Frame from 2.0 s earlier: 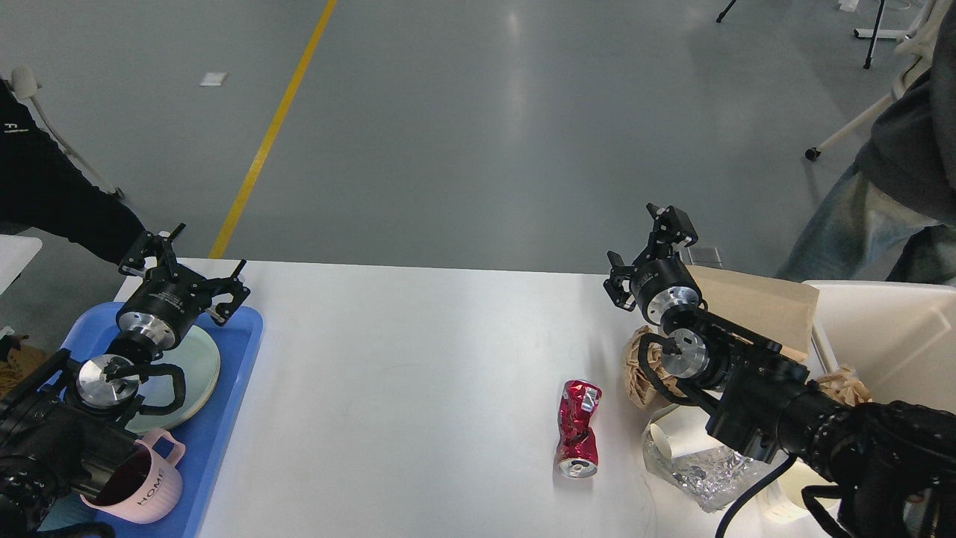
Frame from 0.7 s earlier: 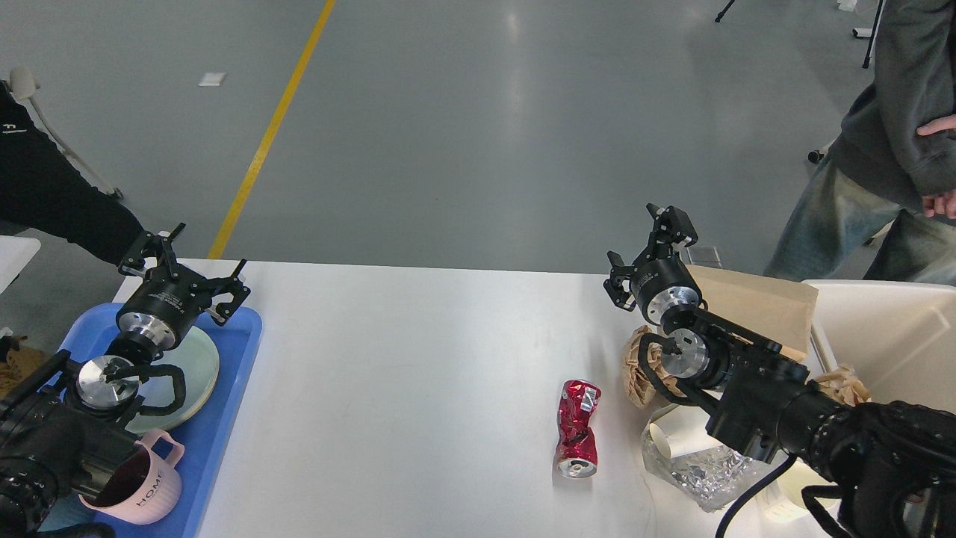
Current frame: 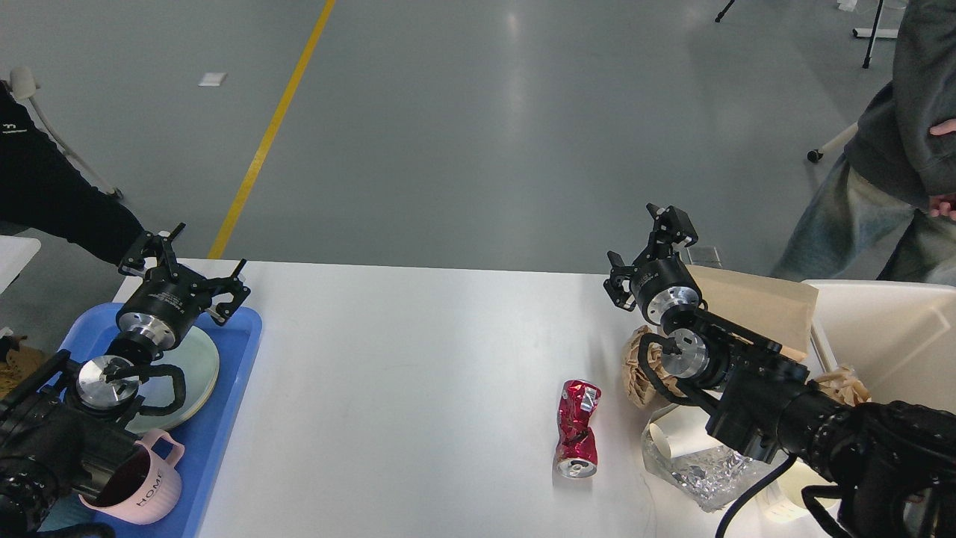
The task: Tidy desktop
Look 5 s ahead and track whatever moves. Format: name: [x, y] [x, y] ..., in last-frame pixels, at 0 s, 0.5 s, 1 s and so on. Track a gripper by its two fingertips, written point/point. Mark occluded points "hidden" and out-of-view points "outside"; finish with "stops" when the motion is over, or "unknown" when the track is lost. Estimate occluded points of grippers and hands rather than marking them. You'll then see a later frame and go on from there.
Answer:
robot's right gripper: [646, 203]/[611, 247] [646, 203]/[611, 247] [649, 184]/[610, 228] [661, 177]/[623, 221] [709, 168]/[665, 210] [740, 177]/[691, 214] [659, 139]/[642, 191] [609, 180]/[633, 223] [600, 228]/[643, 262] [564, 238]/[619, 258] [581, 234]/[650, 240]

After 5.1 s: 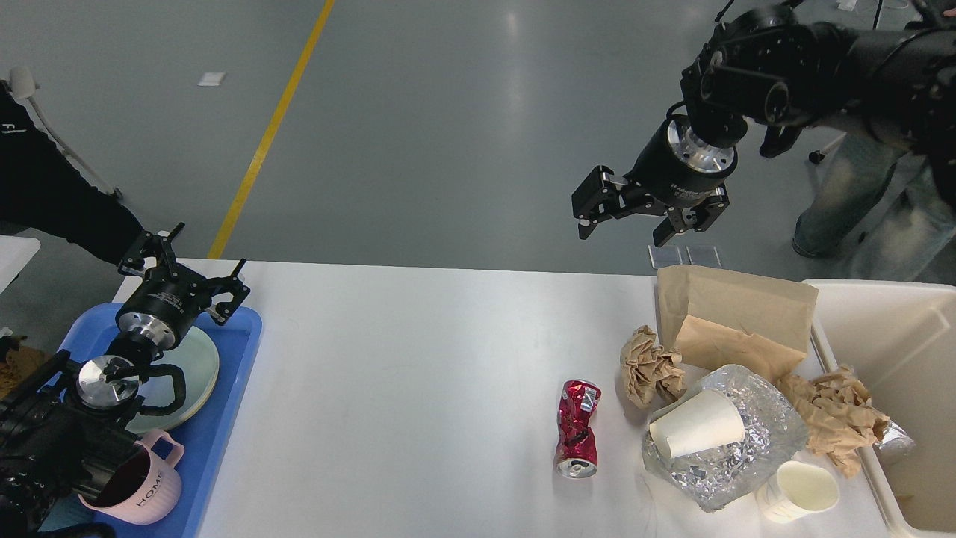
crushed red can: [578, 429] [578, 429] [578, 429] [578, 429] [577, 429] [572, 419] [577, 280] [687, 235] [804, 234] [932, 333] hidden
robot's right gripper: [576, 218]/[647, 224] [552, 309]/[616, 319] [540, 378]/[596, 384] [548, 408]/[603, 411] [572, 422]/[572, 422] [570, 419]/[570, 419] [576, 280]/[576, 280] [638, 110]/[638, 110] [828, 237]/[828, 237] [934, 309]/outside [934, 307]/outside

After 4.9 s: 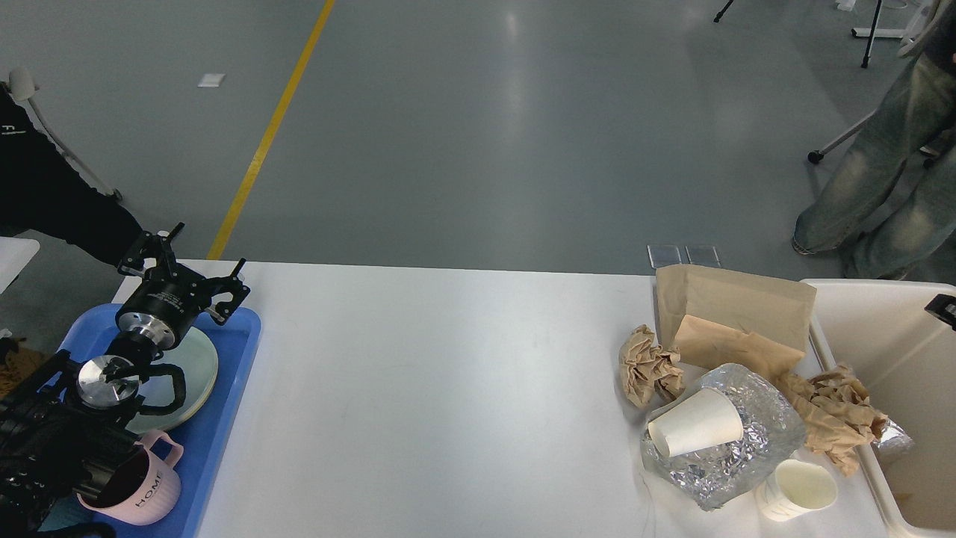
crumpled brown paper ball: [651, 368] [651, 368] [651, 368] [651, 368] [651, 368] [651, 368] [651, 368] [651, 371] [632, 382] [632, 350] [635, 239]
robot's right gripper: [940, 309]/outside [847, 229]/[907, 258] [707, 199]/[770, 214] [661, 130]/[734, 138] [640, 227]/[703, 235] [642, 320]/[701, 328] [633, 349]/[689, 356] [630, 355]/[685, 361] [629, 375]/[630, 375] [626, 349]/[626, 349] [627, 223]/[627, 223]

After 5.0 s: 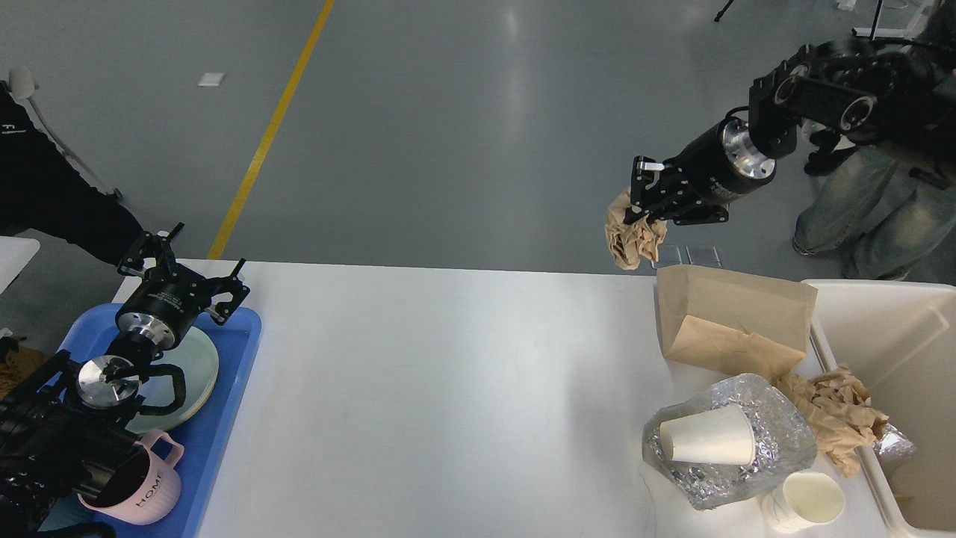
crumpled brown paper ball: [635, 230] [722, 163] [871, 236] [898, 328] hidden hidden hidden hidden hidden hidden hidden
robot's right gripper: [629, 210]/[629, 210] [690, 135]/[690, 135] [884, 240]/[884, 240] [900, 317]/outside [865, 332]/[919, 372] [733, 196]/[778, 234] [617, 242]/[678, 249] [559, 210]/[626, 224] [566, 162]/[636, 174] [610, 289]/[672, 308] [627, 359]/[685, 381]

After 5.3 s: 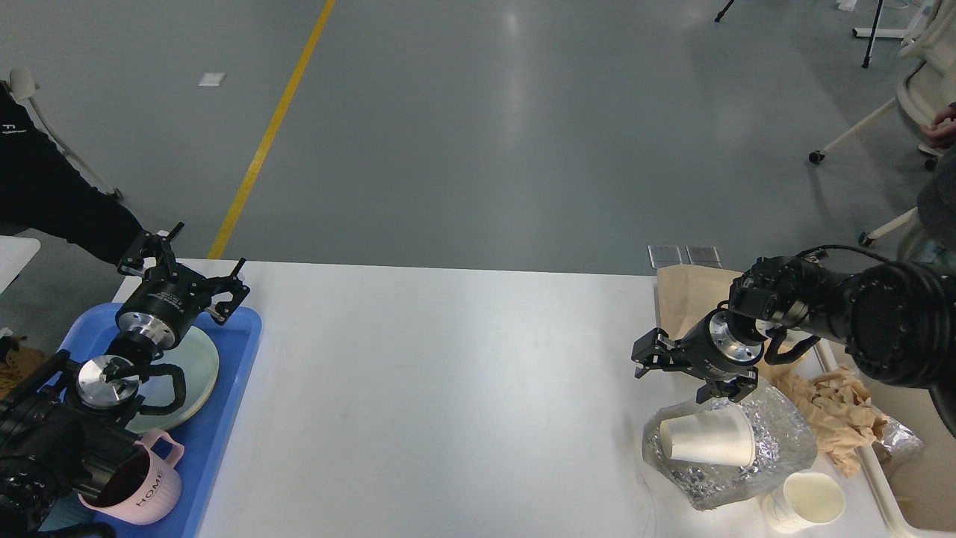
silver foil tray: [730, 442] [730, 443] [729, 447] [725, 451] [718, 455] [715, 456] [715, 440] [718, 416] [730, 362] [765, 292] [839, 279]
white paper cup: [710, 436] [710, 438] [710, 444] [709, 449] [706, 454] [706, 454] [712, 434] [724, 411] [744, 365] [783, 294] [857, 283]
robot's right gripper: [636, 375]/[692, 397] [646, 384]/[701, 406] [659, 389]/[699, 405] [672, 406]/[686, 412] [673, 415]/[673, 415] [664, 421]/[664, 421] [664, 399]/[664, 399] [674, 379]/[674, 379] [688, 321]/[688, 321] [736, 223]/[736, 223] [792, 207]/[792, 207]

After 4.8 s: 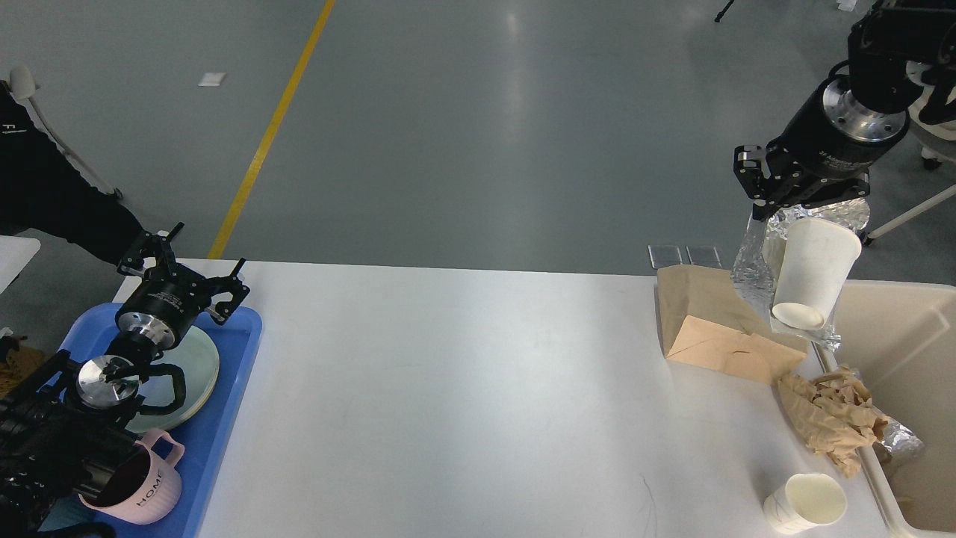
silver foil tray: [795, 271] [893, 290] [946, 380] [911, 481] [914, 490] stops
white paper cup: [814, 273] [909, 294] [952, 394] hidden hidden hidden hidden hidden hidden hidden hidden
robot's right gripper: [756, 216]/[756, 216] [877, 241]/[877, 241] [937, 310]/outside [916, 304]/outside [799, 210]/[860, 238] [688, 227]/[755, 246] [651, 213]/[724, 227] [752, 268]/[814, 296] [784, 314]/[839, 347] [779, 321]/[835, 353] [761, 321]/[809, 349]

